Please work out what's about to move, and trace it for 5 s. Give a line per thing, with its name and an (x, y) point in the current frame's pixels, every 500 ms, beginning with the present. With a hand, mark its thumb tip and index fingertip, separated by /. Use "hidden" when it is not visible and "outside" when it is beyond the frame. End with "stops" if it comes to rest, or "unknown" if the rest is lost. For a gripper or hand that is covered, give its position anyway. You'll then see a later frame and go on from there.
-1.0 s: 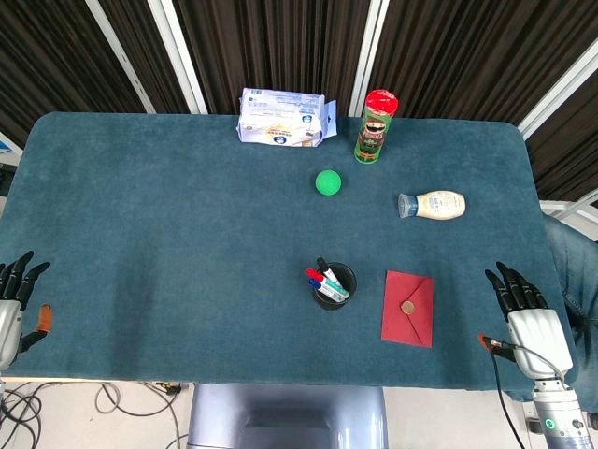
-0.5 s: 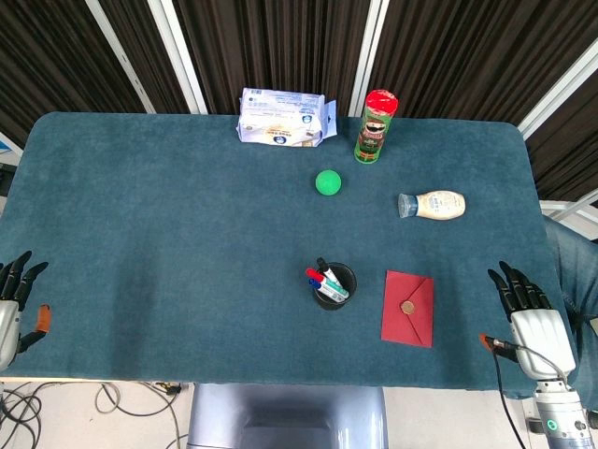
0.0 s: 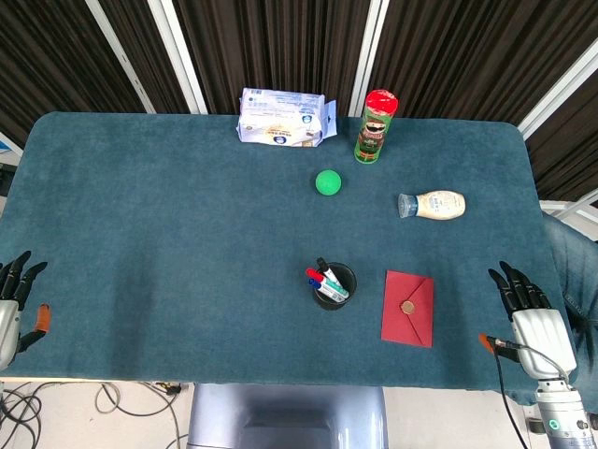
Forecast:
white marker with black cap: (332, 276) (332, 276) (332, 276) (332, 276) (332, 276) (332, 276) (332, 276) (332, 276) (331, 271) (345, 245) (382, 226)
right robot hand: (479, 335)/(490, 270) (466, 332)/(467, 263) (407, 298)/(399, 251) (359, 271)/(351, 243) (334, 268)/(329, 250) (322, 267)/(318, 255) (320, 267)/(318, 259) (320, 267)/(319, 261) (321, 261)/(321, 255) (341, 235)/(341, 229) (383, 216)/(384, 210)

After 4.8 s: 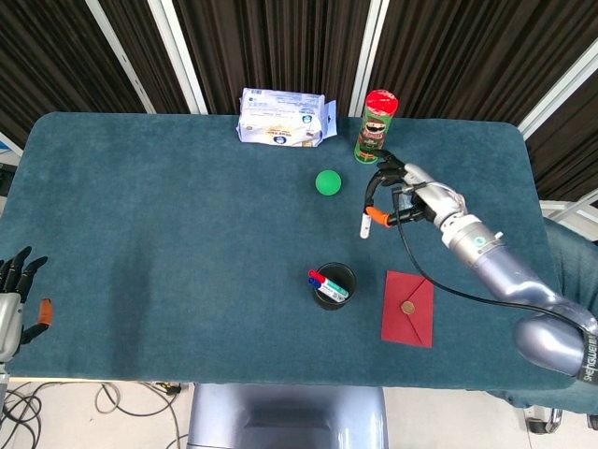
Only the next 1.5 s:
white marker with black cap: (366, 219) (406, 237) (421, 285) (406, 300)
right robot hand: (366, 210)/(367, 203) (407, 226)/(408, 220) (418, 274)/(418, 268) (389, 304)/(396, 271)

